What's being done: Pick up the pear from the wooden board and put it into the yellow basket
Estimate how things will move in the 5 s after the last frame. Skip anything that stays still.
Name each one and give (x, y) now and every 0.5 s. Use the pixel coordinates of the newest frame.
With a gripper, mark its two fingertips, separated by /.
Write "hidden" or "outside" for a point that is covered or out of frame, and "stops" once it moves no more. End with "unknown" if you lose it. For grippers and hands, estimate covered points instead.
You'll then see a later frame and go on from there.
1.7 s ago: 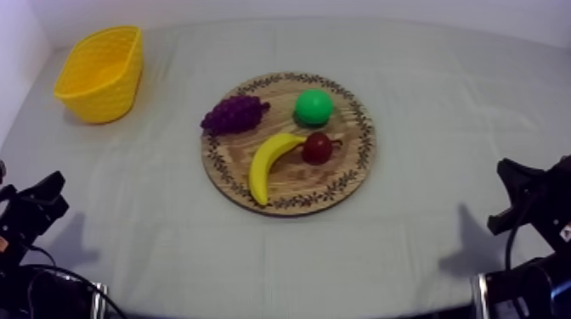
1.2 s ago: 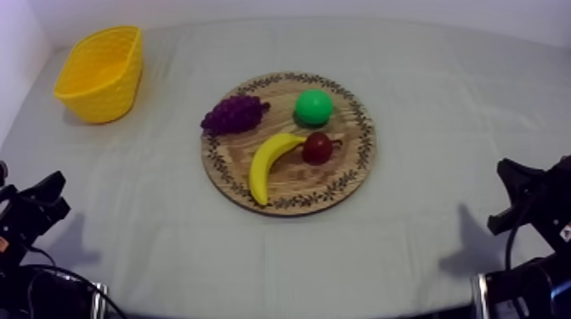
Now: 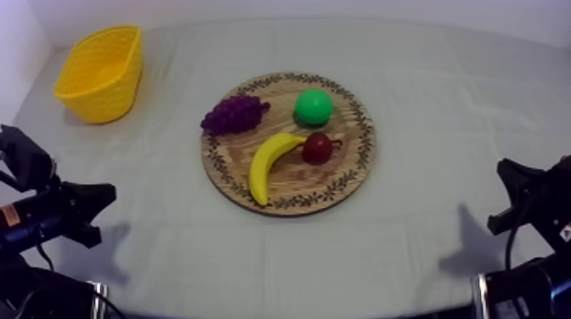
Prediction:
robot's left gripper: (114, 192)/(114, 192) (126, 175)/(126, 175) (158, 139)/(158, 139) (214, 121)/(214, 121) (272, 88)/(272, 88) (304, 57)/(304, 57) (302, 64)/(310, 64) (285, 64)/(327, 65) (281, 73)/(327, 73) (289, 98)/(332, 99) (285, 108)/(335, 109)

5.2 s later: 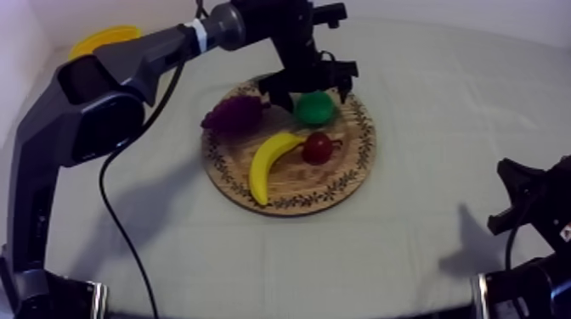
green round toy fruit: (315, 107) (317, 107) (319, 101) (314, 71) (247, 35) (155, 18) (74, 31) (59, 44) (86, 56) (101, 64) (107, 69)
robot's left gripper: (286, 109)/(338, 109) (292, 110)/(334, 112) (294, 109)/(332, 111) (301, 77)/(346, 79) (255, 45)/(303, 43) (132, 28)/(172, 16) (37, 48)/(70, 29) (46, 58)/(76, 42) (80, 72)/(108, 59) (89, 74)/(126, 59) (82, 72)/(123, 55)

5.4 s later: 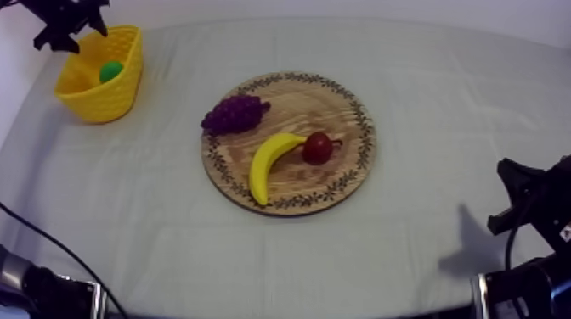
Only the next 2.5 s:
robot's left gripper: (76, 54)/(107, 41) (55, 60)/(67, 54) (59, 92)/(60, 92) (63, 146)/(63, 146) (68, 180)/(68, 180) (63, 177)/(63, 177)

